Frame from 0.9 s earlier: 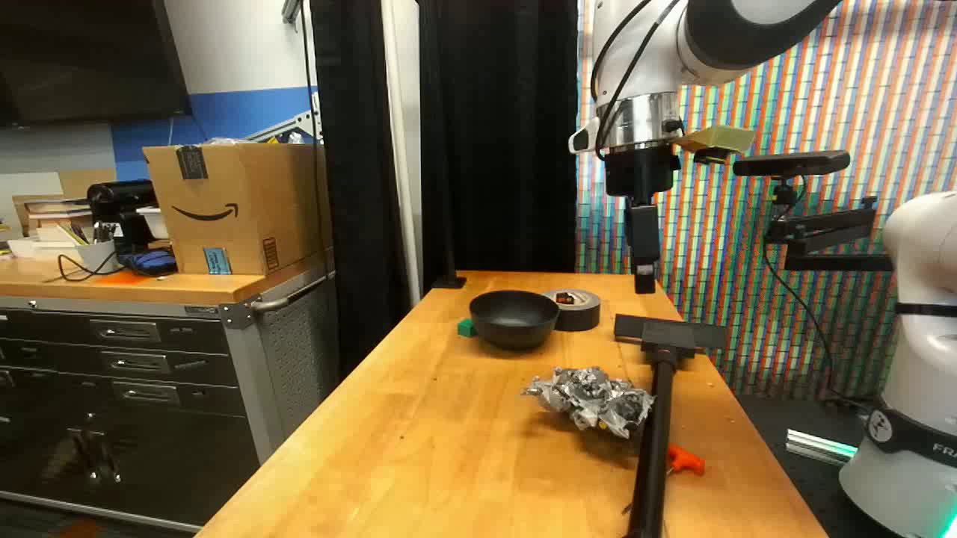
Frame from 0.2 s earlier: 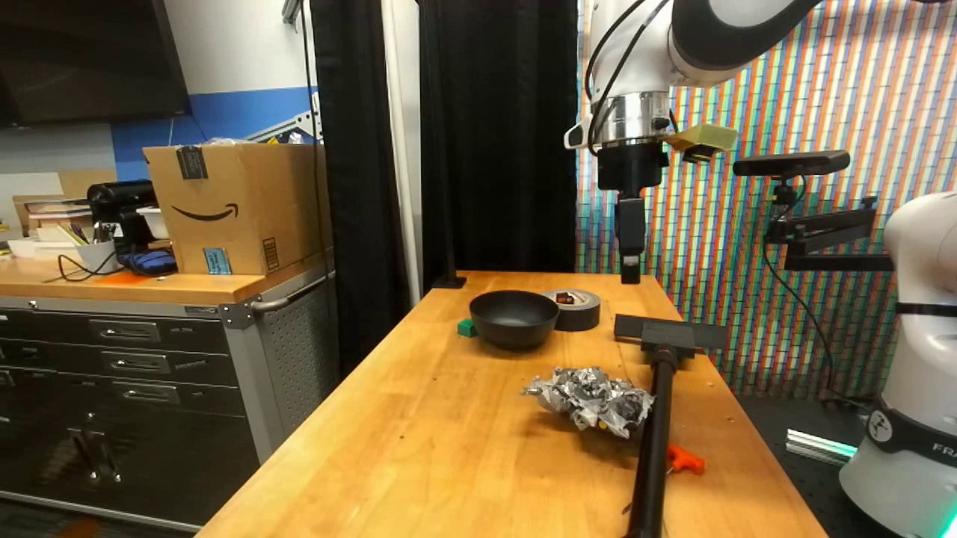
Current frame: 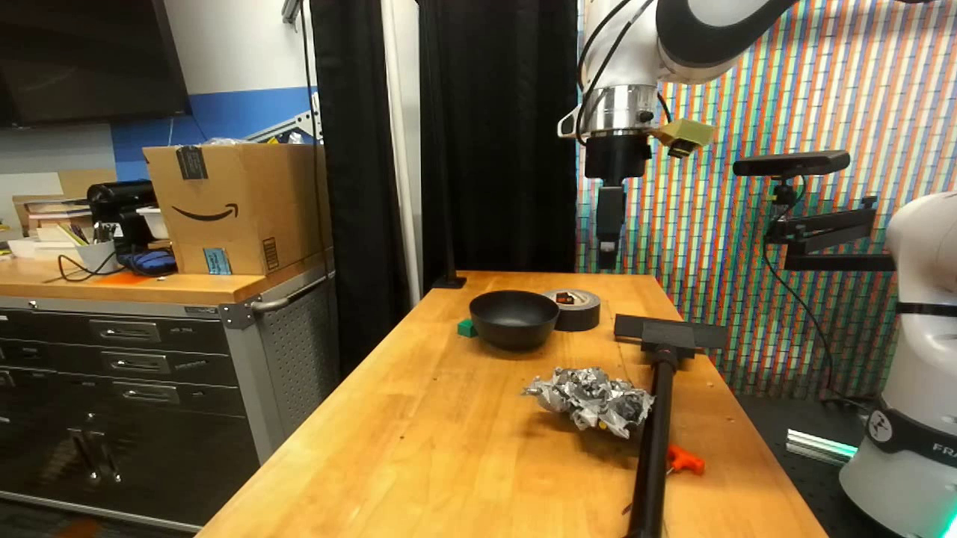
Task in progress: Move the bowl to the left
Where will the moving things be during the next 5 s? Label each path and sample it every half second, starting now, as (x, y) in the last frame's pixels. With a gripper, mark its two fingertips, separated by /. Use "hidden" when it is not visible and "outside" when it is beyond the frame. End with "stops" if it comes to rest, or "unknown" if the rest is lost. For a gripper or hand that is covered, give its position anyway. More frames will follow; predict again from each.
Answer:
black bowl: (514, 320) (514, 320) (514, 320) (514, 320) (514, 320) (515, 319) (518, 320) (524, 324) (525, 331) (500, 343) (468, 375)
gripper: (610, 255)/(607, 269) (571, 233)/(563, 246) (545, 266)/(538, 285) (534, 301)/(530, 324) (529, 307)/(530, 331) (532, 327)/(537, 351) (535, 334)/(541, 358) (537, 344)/(540, 359) (534, 349)/(534, 351) (506, 354)/(506, 355) (478, 402)/(480, 404)

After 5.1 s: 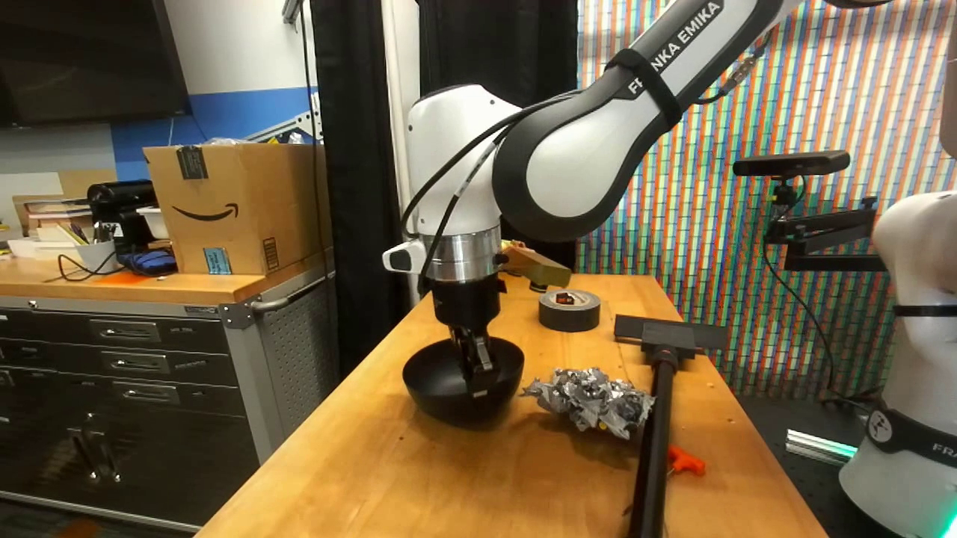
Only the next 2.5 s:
black bowl: (464, 380) (425, 422) (366, 483) (360, 490) (353, 498) (347, 505)
gripper: (477, 404)/(478, 407) (451, 456)/(453, 459) (404, 536)/outside outside stops

